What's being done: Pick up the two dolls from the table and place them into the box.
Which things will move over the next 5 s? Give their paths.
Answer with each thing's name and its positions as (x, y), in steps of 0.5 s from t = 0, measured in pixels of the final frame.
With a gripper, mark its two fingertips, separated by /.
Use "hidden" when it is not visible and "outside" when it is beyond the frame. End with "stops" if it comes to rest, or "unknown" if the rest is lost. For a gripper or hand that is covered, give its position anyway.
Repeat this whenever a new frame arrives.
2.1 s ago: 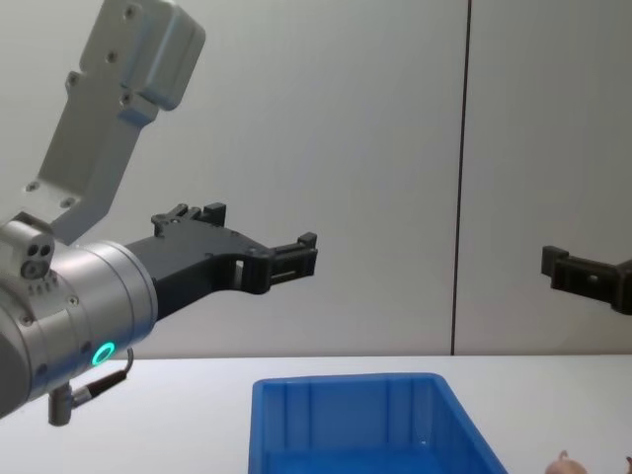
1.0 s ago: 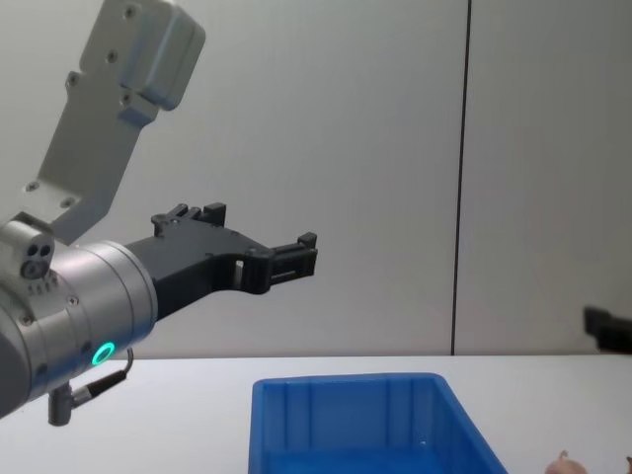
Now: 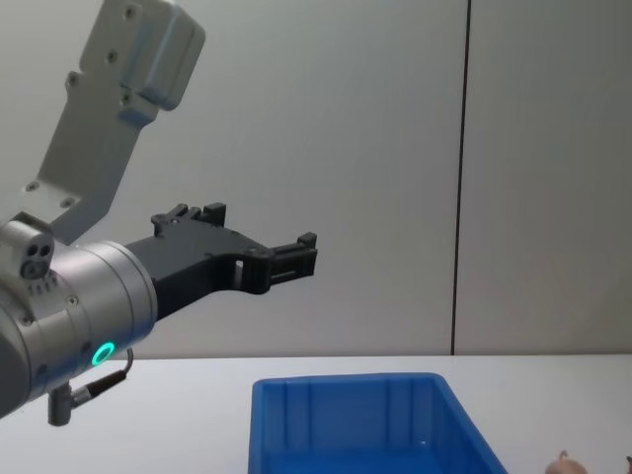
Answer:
brown toy lion: (630, 466) (630, 466) (626, 447) (610, 397) (536, 339) (438, 336) hidden hidden hidden hidden hidden
right gripper: outside outside outside outside (540, 363)/(575, 337) (433, 371)/(466, 339) (378, 426)/(418, 376) (391, 425)/(443, 368) (481, 431)/(537, 383) (546, 466)/(605, 427) outside

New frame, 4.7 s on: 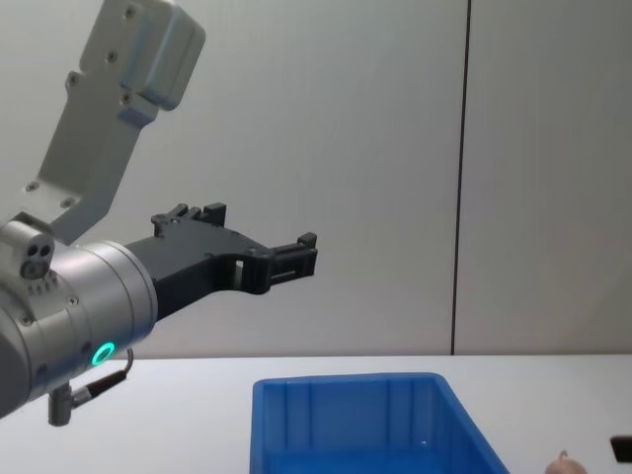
pink toy pig: (567, 468) (567, 468) (560, 467) (560, 442) (507, 421) (440, 404) (397, 447) (390, 459) stops
left gripper: (217, 212)/(309, 245) (217, 212)/(309, 245) (217, 212)/(309, 245) (217, 212)/(309, 245) (217, 212)/(309, 245) (217, 212)/(309, 245) (217, 212)/(309, 245) (217, 212)/(309, 245) (205, 215)/(298, 248) (134, 259)/(231, 291) (63, 354)/(164, 386)
right gripper: (561, 472)/(621, 448) outside outside (555, 472)/(595, 450) (502, 430)/(538, 405) (435, 375)/(467, 349) (409, 373)/(456, 331) (472, 382)/(524, 335) (525, 394)/(577, 343) (545, 399)/(596, 347) (551, 401)/(602, 348)

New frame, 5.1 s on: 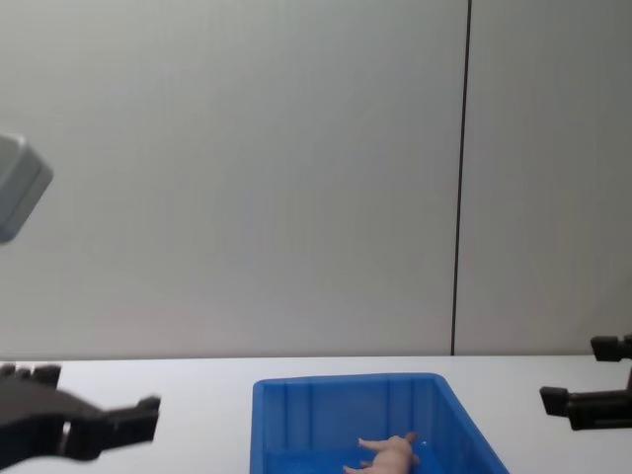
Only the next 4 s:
round blue toy: hidden hidden hidden hidden hidden hidden (178, 396) (252, 437) (296, 462)
left gripper: (49, 375)/(151, 408) (43, 457)/(141, 472) outside outside outside outside (160, 380)/(204, 394) (239, 344)/(298, 363) (286, 323)/(354, 345)

